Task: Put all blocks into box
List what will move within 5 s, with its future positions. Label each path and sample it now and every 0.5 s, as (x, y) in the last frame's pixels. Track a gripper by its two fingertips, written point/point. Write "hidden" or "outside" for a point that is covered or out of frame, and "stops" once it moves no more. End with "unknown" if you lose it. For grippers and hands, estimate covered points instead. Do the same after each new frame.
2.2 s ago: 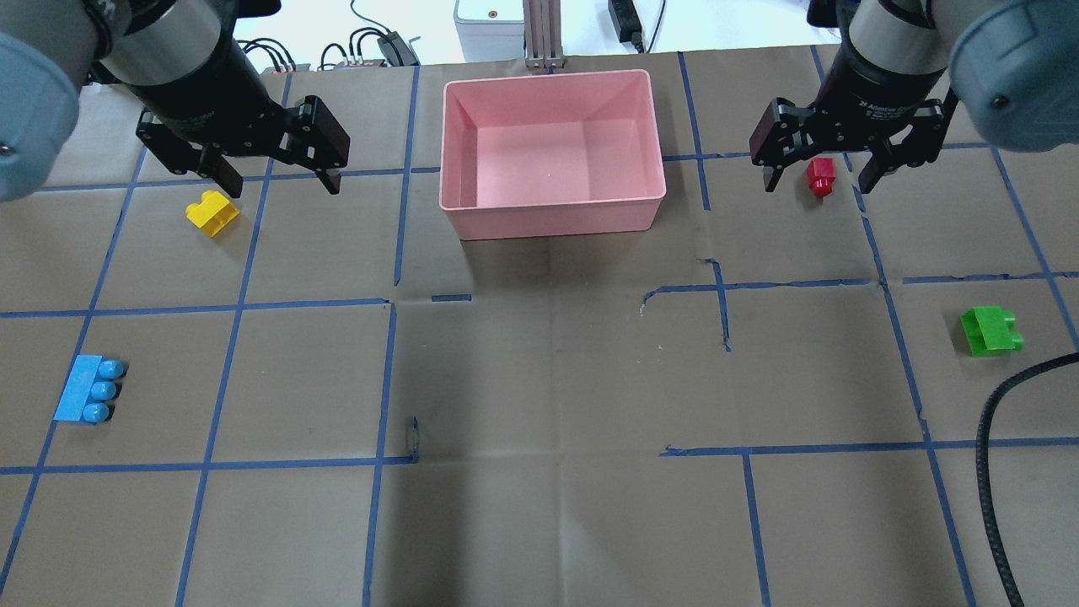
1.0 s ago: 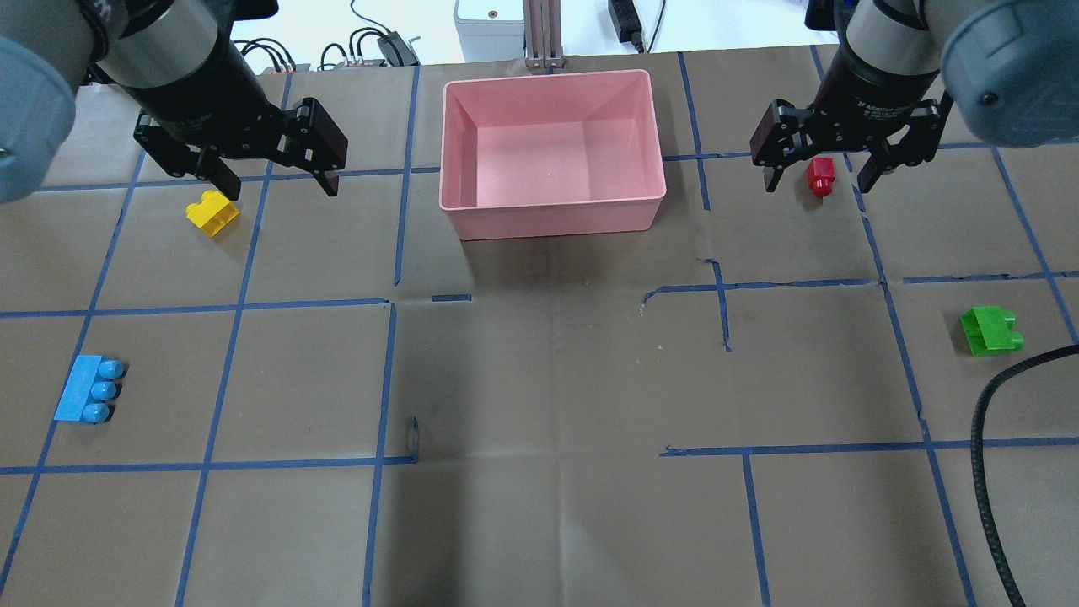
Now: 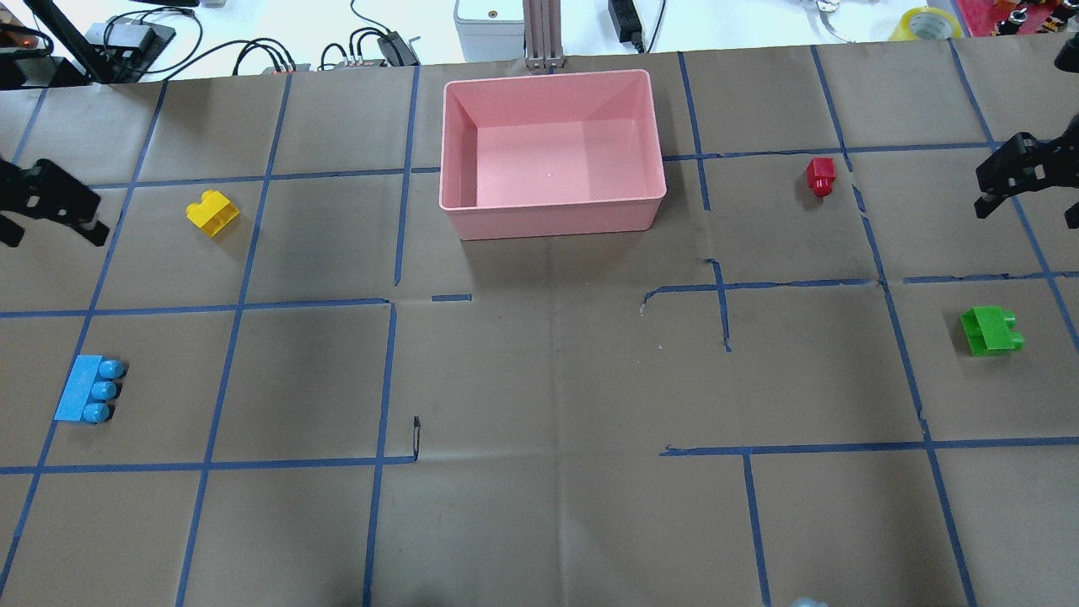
green block: (991, 330) (991, 330) (991, 330) (991, 330) (991, 330) (996, 328) (1000, 325) (1040, 278) (1033, 212) (858, 169) (683, 125)
blue three-stud block: (89, 390) (89, 390) (89, 390) (89, 390) (89, 390) (89, 390) (89, 390) (89, 390) (89, 391) (57, 337) (25, 282)
robot's left gripper: (10, 249)/(87, 247) outside outside (7, 344)/(63, 345) (56, 360)/(109, 359) (74, 366)/(124, 365) (78, 371)/(127, 370) (84, 374)/(127, 373) (91, 375)/(123, 374) (70, 359)/(104, 359) (9, 283)/(47, 284)
robot's right gripper: (985, 213)/(1069, 223) (979, 274)/(1054, 288) (972, 299)/(1040, 307) (968, 315)/(1032, 318) (969, 328)/(1031, 328) (971, 336)/(1025, 337) (985, 329)/(1026, 329) (1022, 287)/(1065, 285) (1009, 201)/(1052, 196) (844, 103)/(882, 97) (612, 98)/(649, 96)

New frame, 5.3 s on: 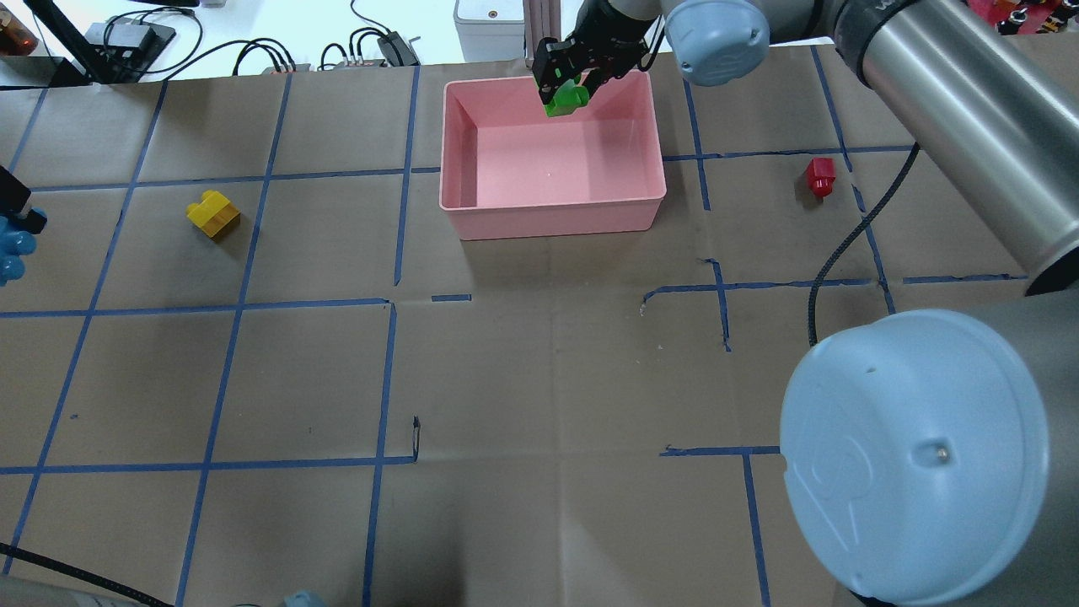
green block: (566, 96) (561, 126) (566, 167) stops
blue three-stud block: (3, 246) (95, 170) (242, 100) (385, 101) (468, 119) (501, 133) (504, 154) (504, 180) stops
small red block: (819, 175) (819, 175) (819, 175) (819, 175) (819, 175) (819, 175) (819, 175) (819, 175) (819, 175) (828, 175) (850, 145)
robot's left gripper: (4, 231)/(45, 230) (101, 148)/(144, 145) (227, 78)/(270, 75) (395, 94)/(439, 88) (476, 113)/(515, 105) (486, 119)/(522, 112) (481, 128)/(522, 122) (469, 102)/(528, 91) (403, 67)/(471, 54) (271, 79)/(341, 69) (150, 100)/(216, 100)
robot's right gripper: (547, 99)/(584, 95) (532, 99)/(588, 92) (588, 80)/(647, 77) (729, 102)/(787, 102) (838, 137)/(897, 138) (846, 156)/(905, 156) (812, 174)/(867, 177) (796, 176)/(848, 179) (803, 183)/(846, 185) (818, 184)/(839, 185) (833, 154)/(856, 155)

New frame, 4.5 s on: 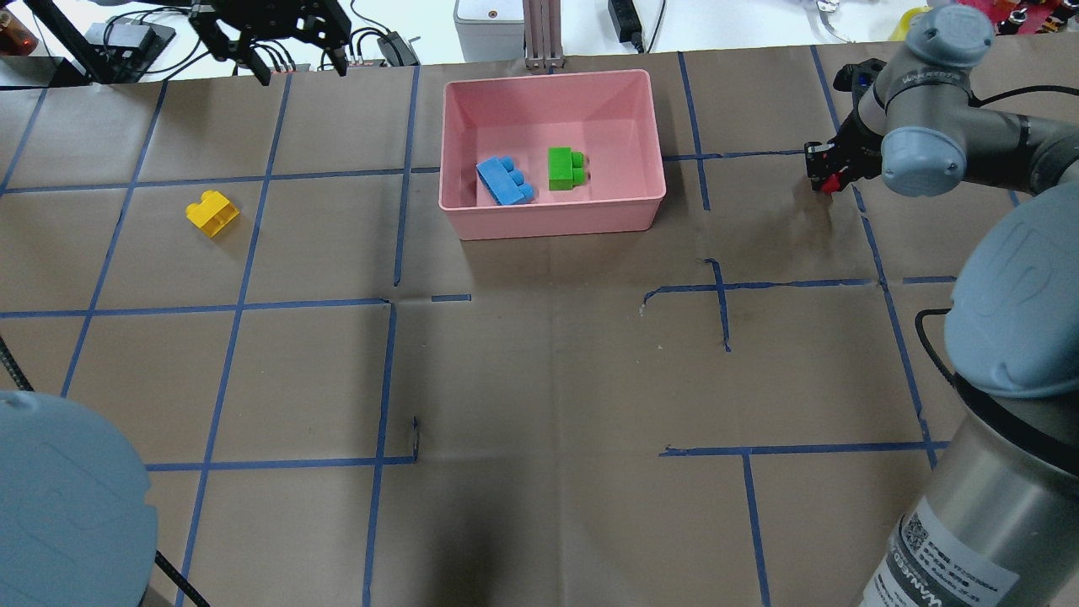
small red block: (828, 175) (850, 145) (779, 101) (623, 93) (573, 106) hidden hidden hidden hidden hidden hidden
yellow block: (212, 212) (212, 212) (212, 212) (212, 212) (212, 212) (213, 213) (215, 214) (218, 216) (192, 182) (142, 110) (227, 84)
robot's left gripper: (271, 79)/(341, 69) (150, 100)/(216, 100) (123, 110)/(171, 131) (151, 123)/(185, 152) (177, 155)/(209, 180) (188, 184)/(218, 206) (201, 207)/(229, 226) (207, 214)/(226, 227) (183, 182)/(205, 197) (129, 109)/(158, 127) (201, 78)/(237, 89)
robot's right gripper: (818, 184)/(839, 185) (833, 154)/(856, 155) (753, 108)/(777, 109) (590, 95)/(612, 99) (542, 108)/(581, 115) (546, 94)/(606, 105) (660, 69)/(727, 82) (764, 88)/(841, 82) (792, 140)/(879, 131) (777, 196)/(867, 191) (767, 222)/(857, 216)

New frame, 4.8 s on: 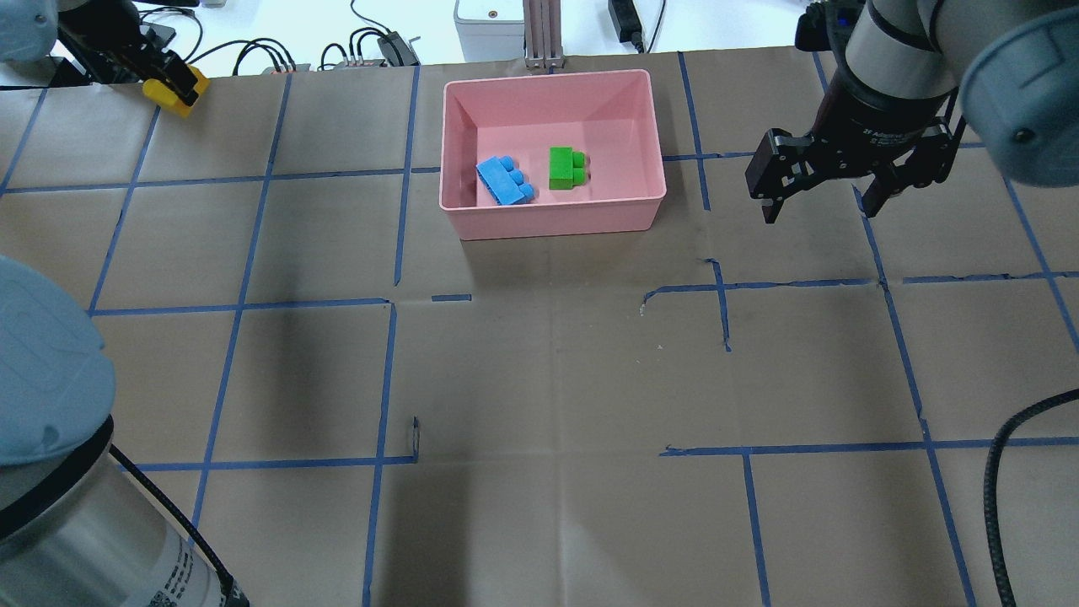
yellow block: (174, 88) (332, 76) (451, 104) (488, 125) (479, 170) (469, 192) stops
robot's left gripper: (159, 86)/(192, 101) (313, 77)/(353, 79) (459, 107)/(499, 97) (469, 135)/(507, 128) (460, 138)/(509, 129) (430, 114)/(493, 103) (330, 156)/(402, 152) (275, 180)/(355, 177) (259, 182)/(342, 180) stops
robot's right gripper: (772, 215)/(863, 210) (748, 221)/(836, 218) (738, 220)/(824, 219) (739, 219)/(825, 217) (740, 219)/(826, 217) (741, 218)/(828, 216) (743, 209)/(831, 207) stops

